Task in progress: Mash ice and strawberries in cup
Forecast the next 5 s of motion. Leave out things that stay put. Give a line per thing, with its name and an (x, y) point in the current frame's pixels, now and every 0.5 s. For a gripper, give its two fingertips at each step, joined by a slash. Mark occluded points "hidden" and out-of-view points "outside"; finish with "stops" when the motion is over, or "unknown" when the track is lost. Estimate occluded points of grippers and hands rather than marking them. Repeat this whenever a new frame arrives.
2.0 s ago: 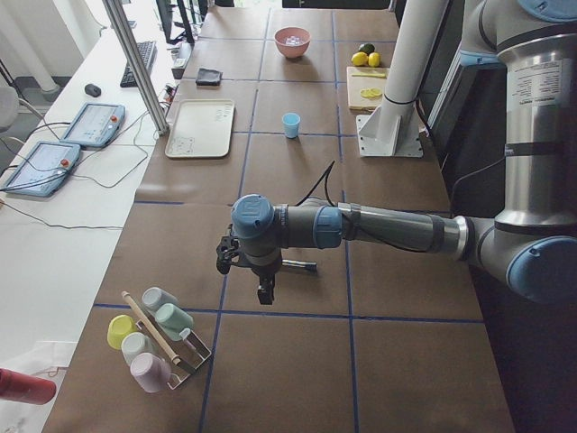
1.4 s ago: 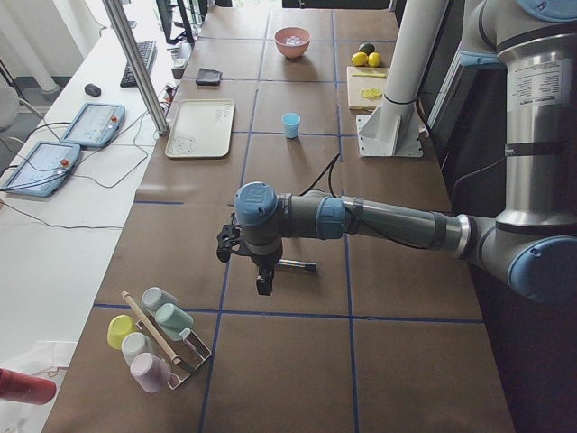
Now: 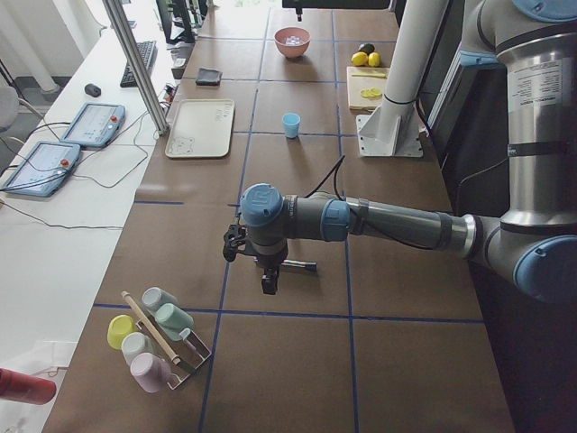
clear ice cube: (296, 41) (296, 41) (296, 41) (296, 41) (296, 41) (295, 42) (294, 45) (292, 66) (290, 100) hidden hidden
robot's left gripper: (274, 290)/(279, 259) (274, 290)/(279, 259) (274, 289)/(279, 258) (273, 287)/(279, 256) (273, 283)/(278, 253) (272, 282)/(278, 251) (272, 281)/(278, 251) (274, 278)/(280, 247) stops
robot's right gripper: (301, 21)/(302, 15) (298, 33)/(301, 26) (297, 40)/(302, 33) (298, 44)/(303, 36) (298, 45)/(301, 39) (298, 43)/(300, 41) (295, 40)/(297, 39) (293, 64)/(295, 64) (290, 102)/(293, 101) (294, 115)/(297, 113) (290, 111)/(298, 106)

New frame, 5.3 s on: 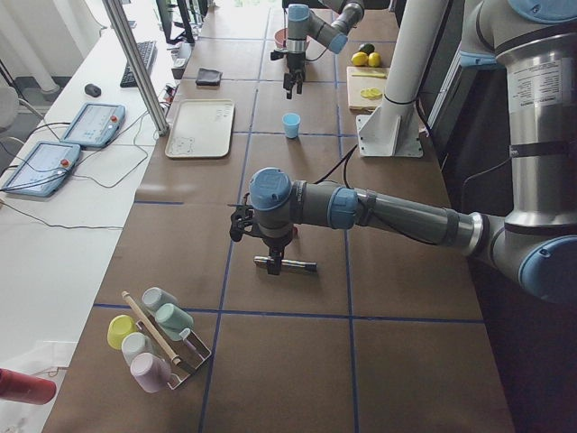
clear ice cube: hidden hidden (294, 41) (294, 41) (294, 41) (294, 41) (294, 41) (294, 41) (294, 41) (293, 50) (291, 65)
robot's left gripper: (278, 270)/(284, 240) (280, 261)/(288, 232) (280, 258)/(289, 230) (280, 258)/(289, 230) (280, 255)/(289, 227) (280, 253)/(289, 225) (280, 252)/(289, 225) (280, 252)/(289, 225) (280, 251)/(289, 224) stops
robot's right gripper: (290, 100)/(300, 95) (285, 78)/(294, 73) (286, 56)/(289, 49) (289, 39)/(287, 31) (291, 39)/(289, 31) (292, 41)/(290, 33) (294, 43)/(292, 35) (295, 45)/(293, 39) (296, 44)/(295, 42) (296, 41)/(295, 39) (288, 42)/(288, 40)

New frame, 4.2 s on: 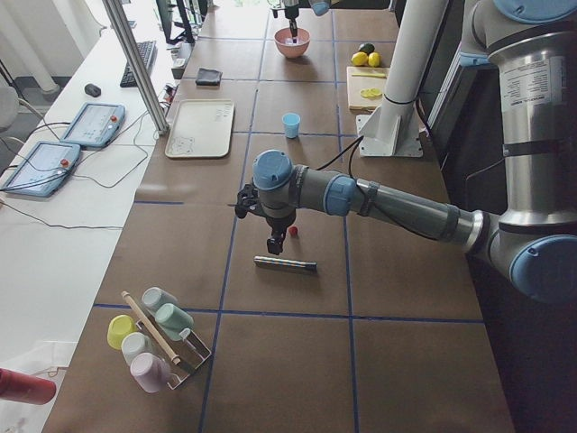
clear ice cube: (294, 41) (292, 56) (290, 71) (288, 86) hidden hidden hidden hidden hidden hidden hidden
robot's right gripper: (296, 44)/(295, 41) (294, 40)/(293, 38) (284, 50)/(285, 49) (288, 83)/(289, 82) (290, 104)/(292, 102) (290, 113)/(293, 110) (286, 106)/(293, 100) (279, 66)/(285, 62) (283, 39)/(288, 34) (291, 36)/(296, 28) (289, 40)/(294, 32)

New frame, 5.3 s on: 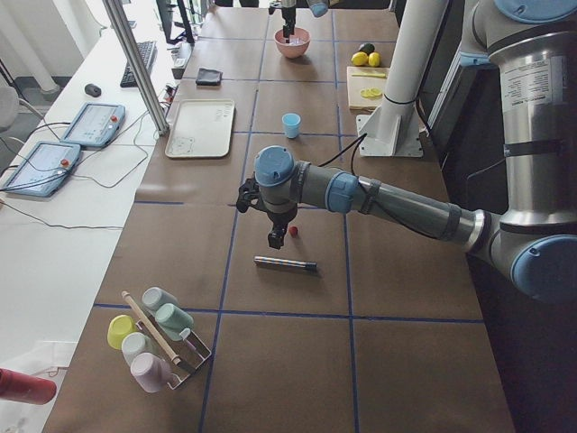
clear ice cube: (288, 41) (288, 40) (288, 39) (288, 38) (288, 58) (288, 80) (289, 98) (290, 109) hidden hidden hidden
robot's left gripper: (281, 245)/(290, 217) (282, 244)/(292, 216) (282, 244)/(292, 216) (282, 244)/(292, 216) (282, 244)/(292, 216) (283, 244)/(292, 216) (283, 244)/(292, 217) (283, 244)/(292, 217) (283, 242)/(293, 215) (287, 236)/(293, 211) (288, 235)/(290, 213)
robot's right gripper: (289, 44)/(294, 36) (290, 45)/(294, 38) (291, 44)/(293, 41) (289, 39)/(291, 36) (287, 40)/(288, 38) (287, 76)/(290, 74) (291, 107)/(294, 105) (293, 112)/(296, 110) (289, 109)/(298, 103) (281, 78)/(290, 73) (279, 42)/(284, 37)

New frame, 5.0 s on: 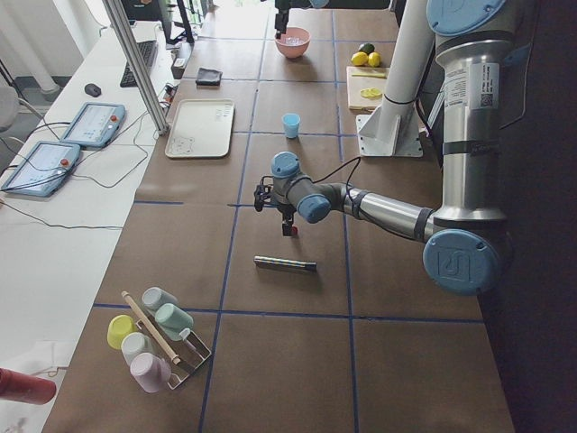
red strawberry: (293, 231) (293, 231) (293, 231) hidden hidden hidden hidden hidden hidden hidden (292, 121)
robot's left gripper: (289, 235)/(290, 213) (290, 239)/(291, 218) (291, 241)/(293, 221) (292, 231)/(293, 224) (284, 168)/(284, 161) (288, 123)/(286, 116) (289, 117)/(288, 110) (289, 120)/(286, 106) (274, 137)/(274, 121) (261, 202)/(266, 185) (258, 253)/(265, 232)
robot's right gripper: (279, 40)/(284, 35) (281, 24)/(283, 17) (282, 16)/(283, 9) (281, 14)/(283, 7) (284, 9)/(284, 1) (285, 8)/(285, 0) stops

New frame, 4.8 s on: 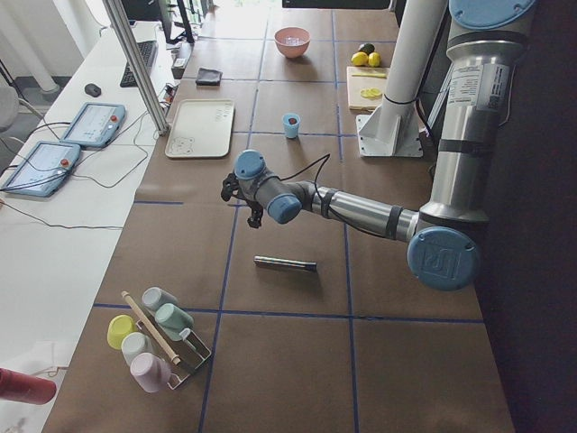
steel muddler with black tip: (286, 263) (286, 263) (286, 263) (286, 263) (286, 258) (285, 245) (280, 191) (282, 121) (286, 82) (286, 87) (285, 94)
robot's left gripper: (259, 237)/(265, 217) (257, 263)/(263, 241) (257, 271)/(262, 249) (262, 270)/(267, 249) (264, 270)/(268, 252) (264, 254)/(266, 247) (260, 177)/(262, 170) (270, 99)/(273, 92) (267, 65)/(272, 59) (272, 69)/(277, 65) (273, 79)/(278, 75)

